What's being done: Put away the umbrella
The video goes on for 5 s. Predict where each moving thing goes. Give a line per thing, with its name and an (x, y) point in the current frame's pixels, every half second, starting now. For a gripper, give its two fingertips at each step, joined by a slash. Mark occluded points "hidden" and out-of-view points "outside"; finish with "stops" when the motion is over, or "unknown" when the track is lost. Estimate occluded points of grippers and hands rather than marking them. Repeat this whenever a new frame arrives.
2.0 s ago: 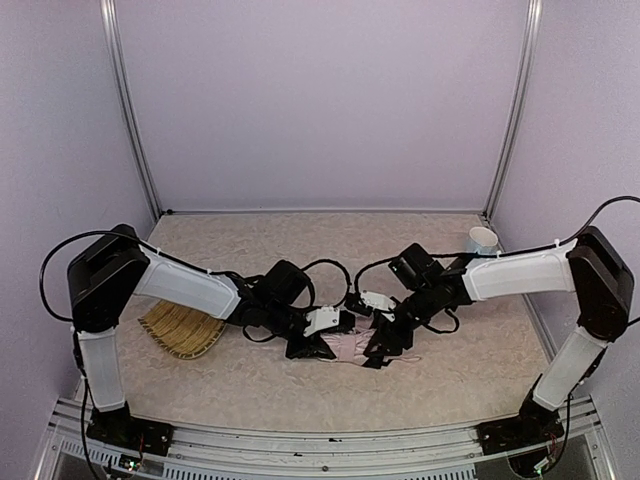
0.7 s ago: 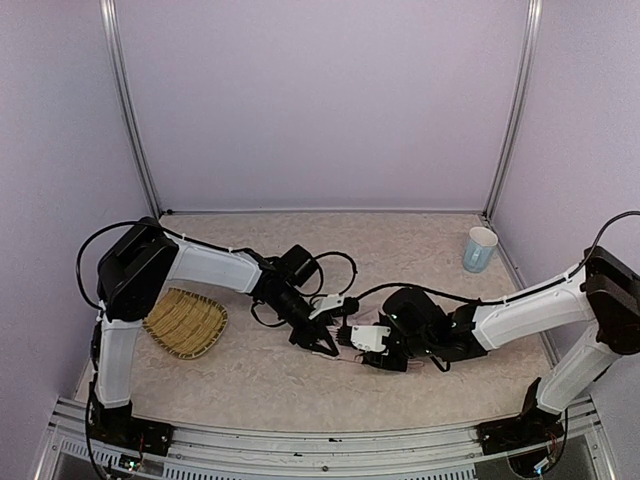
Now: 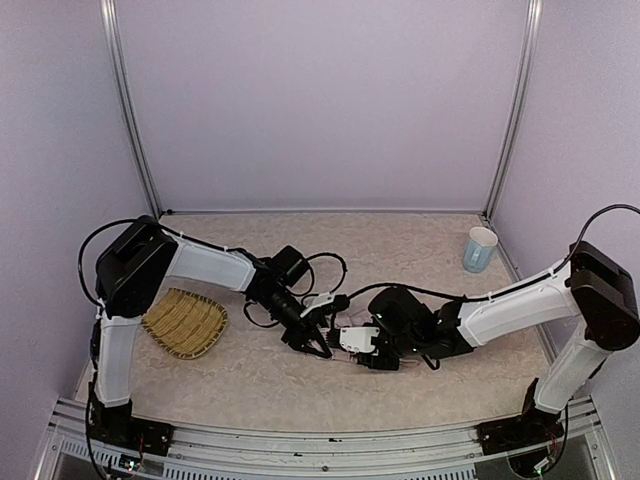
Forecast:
pink and black folding umbrella: (360, 343) (347, 344) (353, 344) (356, 343) (358, 341) (359, 341) (360, 341) (361, 341) (364, 340) stops
robot's left gripper: (332, 347)/(329, 358) (293, 308)/(300, 348) (321, 318)/(321, 363) (328, 337)/(326, 351) (328, 343)/(327, 356) (330, 344)/(328, 356) (331, 345)/(329, 356) (331, 346)/(329, 357) (332, 348)/(330, 359) (333, 348)/(332, 358) (343, 345)/(341, 353)
robot's right gripper: (358, 354)/(359, 340) (358, 354)/(358, 342) (354, 352)/(354, 342) (353, 350)/(354, 339) (360, 338)/(368, 302) (378, 291)/(392, 286) (351, 312)/(360, 314) (348, 312)/(348, 312) (350, 258)/(350, 258) (374, 276)/(382, 274) (367, 350)/(373, 323)

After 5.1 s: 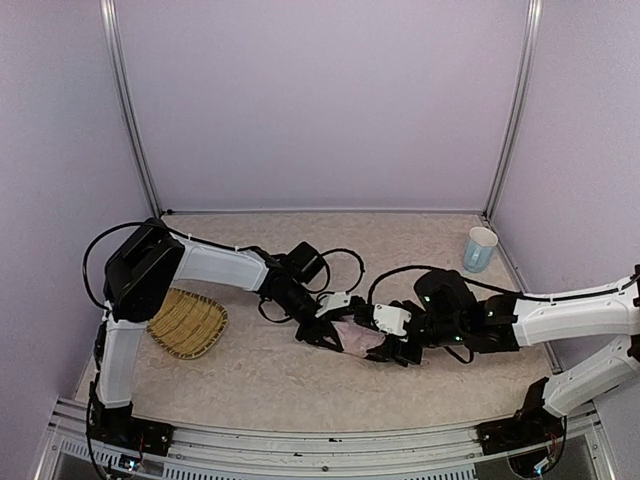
pink and black folding umbrella: (366, 342) (364, 340) (358, 339) (351, 338) (347, 344) (351, 352) (356, 349) (355, 340) (339, 306) (338, 251) (339, 245)
robot's left gripper: (342, 345)/(341, 353) (343, 350)/(341, 356) (325, 333)/(324, 361) (266, 268)/(287, 300) (319, 319)/(321, 356) (327, 339)/(318, 378) (330, 351)/(328, 361) (334, 342)/(332, 352) (317, 314)/(319, 322) (311, 260)/(316, 268) (318, 247)/(324, 255)
robot's right gripper: (368, 352)/(373, 323) (365, 359)/(366, 330) (360, 350)/(361, 341) (350, 353)/(350, 345) (343, 363)/(343, 357) (342, 368)/(342, 364) (349, 364)/(351, 350) (367, 352)/(373, 334) (378, 315)/(387, 290) (361, 306)/(372, 287) (334, 285)/(344, 270)

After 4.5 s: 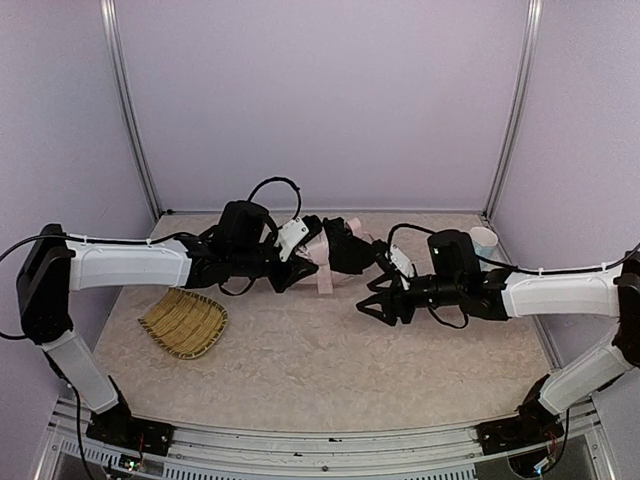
pink and black folding umbrella: (338, 250) (339, 245) (341, 240) (341, 236) (340, 225) (339, 215) (347, 211) (352, 248) (367, 301) (363, 321) (358, 336)
robot's left gripper: (310, 259)/(316, 267) (318, 247)/(324, 255) (318, 247)/(324, 255) (314, 254)/(319, 262) (306, 263)/(312, 268) (303, 222)/(309, 226) (318, 218)/(322, 224) (330, 266)/(330, 277) (343, 317)/(341, 326) (339, 333)/(337, 338) (339, 350)/(338, 352)
robot's right gripper: (358, 306)/(369, 287) (334, 283)/(343, 270) (324, 284)/(326, 278) (347, 252)/(347, 252) (344, 262)/(344, 262) (353, 309)/(353, 309) (373, 289)/(373, 289) (363, 206)/(363, 206) (356, 254)/(356, 254) (344, 304)/(344, 304) (338, 322)/(338, 322)

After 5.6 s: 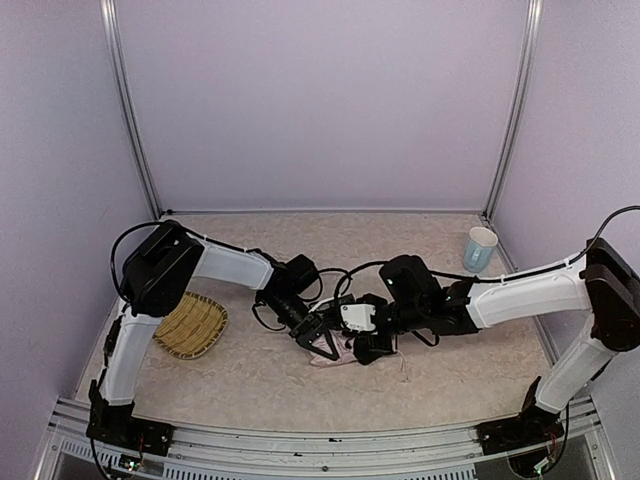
robot's left gripper: (337, 356)/(336, 357) (339, 353)/(340, 351) (323, 313)/(325, 326) (289, 223)/(304, 249) (324, 308)/(322, 353) (348, 313)/(342, 352) (348, 329)/(346, 352) (342, 320)/(342, 352) (350, 318)/(347, 355) (350, 318)/(348, 349) (350, 326)/(349, 344)
robot's right gripper: (336, 335)/(336, 335) (344, 338)/(344, 338) (346, 333)/(346, 333) (347, 330)/(347, 330) (348, 329)/(348, 329) (347, 319)/(347, 319) (349, 320)/(349, 320) (352, 327)/(352, 327) stops

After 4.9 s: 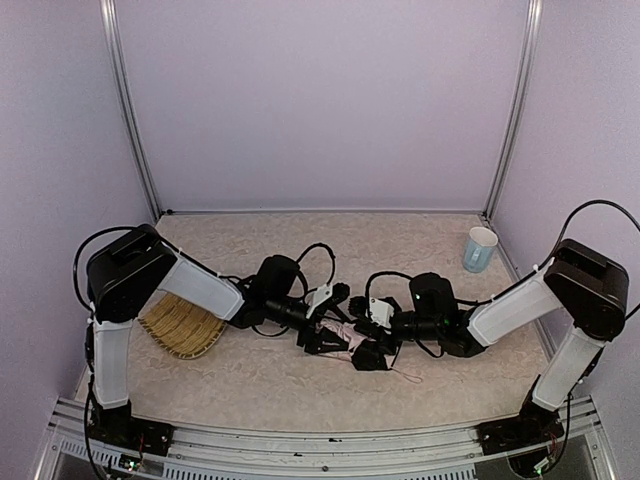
robot's left gripper: (348, 322)/(348, 346) (352, 333)/(351, 339) (353, 328)/(353, 335) (355, 326)/(355, 333) (355, 325)/(355, 333) (355, 326)/(355, 333) (356, 325)/(356, 333) (358, 325)/(358, 332) (359, 325)/(358, 332) (358, 326)/(357, 333) (362, 334)/(360, 340)
robot's right gripper: (347, 328)/(347, 328) (347, 326)/(347, 325) (350, 322)/(356, 302) (365, 301)/(377, 286) (353, 331)/(365, 333) (354, 330)/(363, 331) (351, 357)/(360, 336) (346, 342)/(351, 324) (351, 334)/(353, 325) (359, 324)/(359, 324) (368, 330)/(368, 330)

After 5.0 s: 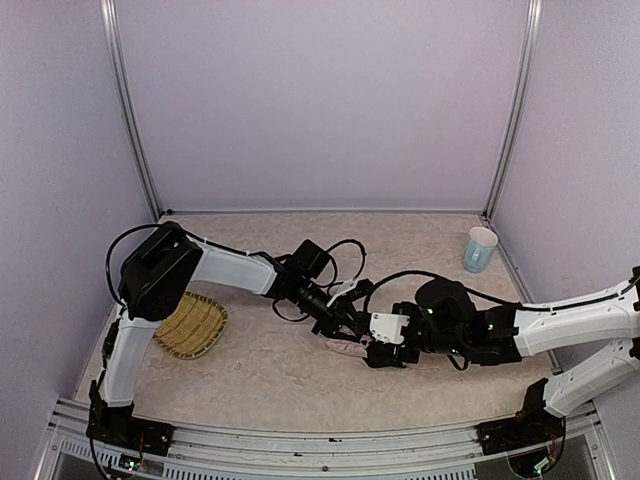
pink and black folding umbrella: (366, 344) (363, 337) (361, 329) (360, 325) (360, 324) (362, 322) (366, 318) (369, 328) (371, 335) (371, 341) (371, 344)
robot's left gripper: (362, 334)/(360, 340) (354, 321)/(351, 337) (316, 303)/(320, 328) (301, 226)/(308, 258) (329, 298)/(332, 340) (341, 308)/(340, 331) (348, 318)/(348, 323) (344, 337)/(344, 342) (343, 339)/(343, 343) (340, 346)/(340, 348) (338, 348)/(338, 350)
robot's right gripper: (368, 330)/(368, 330) (360, 334)/(360, 334) (357, 326)/(357, 326) (357, 323)/(357, 323) (357, 322)/(357, 322) (358, 320)/(358, 320) (363, 310)/(363, 310) (365, 300)/(365, 300) (352, 321)/(352, 321) (351, 345)/(351, 345) (355, 355)/(355, 355)

